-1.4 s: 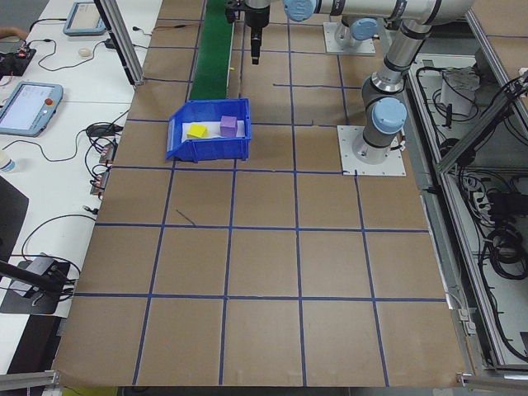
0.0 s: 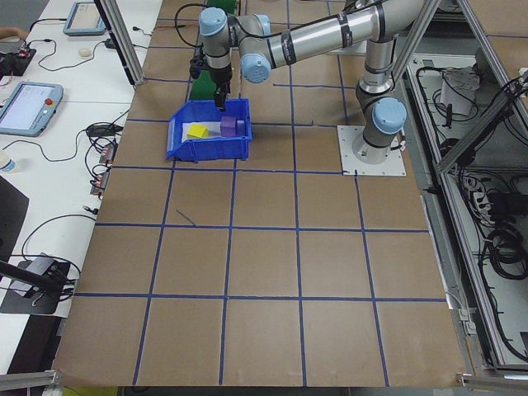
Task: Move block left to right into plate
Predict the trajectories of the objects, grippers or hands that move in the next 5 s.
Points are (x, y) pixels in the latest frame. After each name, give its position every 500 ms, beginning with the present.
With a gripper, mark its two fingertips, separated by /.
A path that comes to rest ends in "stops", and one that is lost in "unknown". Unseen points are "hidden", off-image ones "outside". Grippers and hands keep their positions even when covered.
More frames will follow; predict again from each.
purple block: (229, 126) (229, 126) (229, 126) (229, 126) (229, 126) (229, 126) (229, 126) (229, 126) (227, 123) (221, 104) (215, 85)
right gripper: (221, 111)/(223, 106) (221, 122)/(223, 116) (222, 133)/(223, 126) (222, 137)/(223, 129) (222, 136)/(223, 129) (222, 136)/(223, 129) (223, 136)/(224, 129) (225, 136)/(226, 129) (225, 131)/(226, 125) (220, 111)/(221, 104) (214, 90)/(216, 84)

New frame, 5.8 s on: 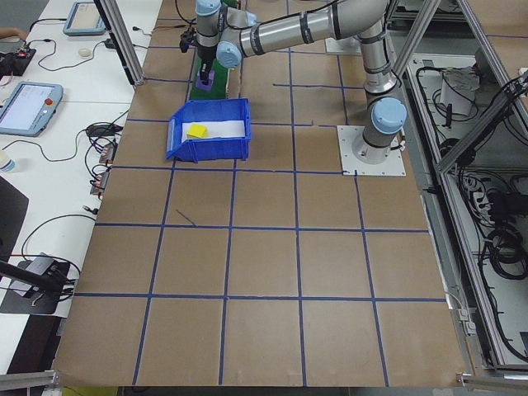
purple block: (205, 80) (205, 82) (205, 83) (206, 78) (206, 73) (207, 67) hidden hidden hidden (210, 50) hidden
yellow block: (197, 132) (197, 132) (197, 132) (197, 132) (197, 132) (197, 132) (196, 128) (199, 114) (212, 88) (218, 72) (213, 78)
right gripper: (204, 84)/(205, 78) (204, 84)/(205, 77) (204, 83)/(205, 76) (194, 109)/(197, 102) (188, 131)/(190, 123) (190, 136)/(192, 129) (191, 134)/(193, 127) (196, 118)/(198, 112) (210, 91)/(211, 86) (218, 76)/(218, 70) (212, 82)/(213, 76)
left gripper: outside outside outside outside (225, 15)/(226, 9) (215, 27)/(216, 20) (209, 33)/(211, 26) (209, 33)/(210, 27) (209, 34)/(210, 27) (209, 35)/(210, 28) (210, 38)/(211, 32)

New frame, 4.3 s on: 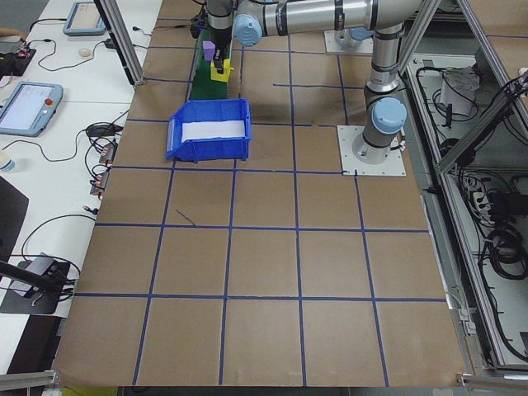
yellow block: (220, 70) (215, 76) (209, 82) (209, 81) (209, 80) (210, 76) (211, 71) (212, 66) (212, 62) (213, 57) (214, 53)
right gripper: (219, 73)/(220, 68) (214, 80)/(215, 74) (208, 86)/(209, 80) (214, 78)/(215, 71) (220, 69)/(221, 62) (233, 62)/(234, 56) (250, 57)/(250, 52) (253, 61)/(253, 56) (256, 65)/(256, 60) stops
left gripper: (209, 34)/(210, 27) (210, 37)/(211, 30) (210, 40)/(211, 34) (211, 37)/(212, 30) (212, 33)/(213, 27) (217, 23)/(218, 18) (225, 12)/(226, 7) outside outside outside outside

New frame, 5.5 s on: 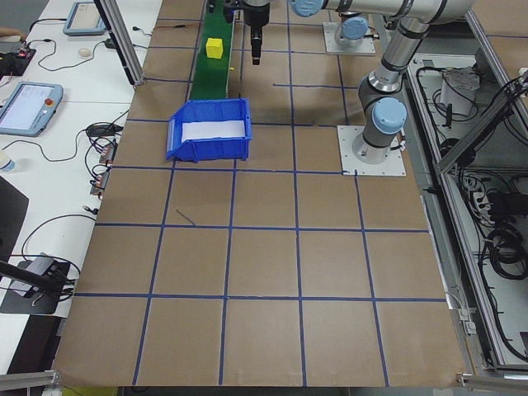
yellow block: (214, 48) (215, 44) (215, 40) (216, 35) (219, 24) (221, 13) hidden hidden hidden hidden hidden
left gripper: (211, 13)/(212, 7) (210, 20)/(212, 14) (210, 27)/(211, 20) (212, 30)/(213, 23) (216, 23)/(218, 17) (221, 16)/(222, 10) outside outside outside outside outside

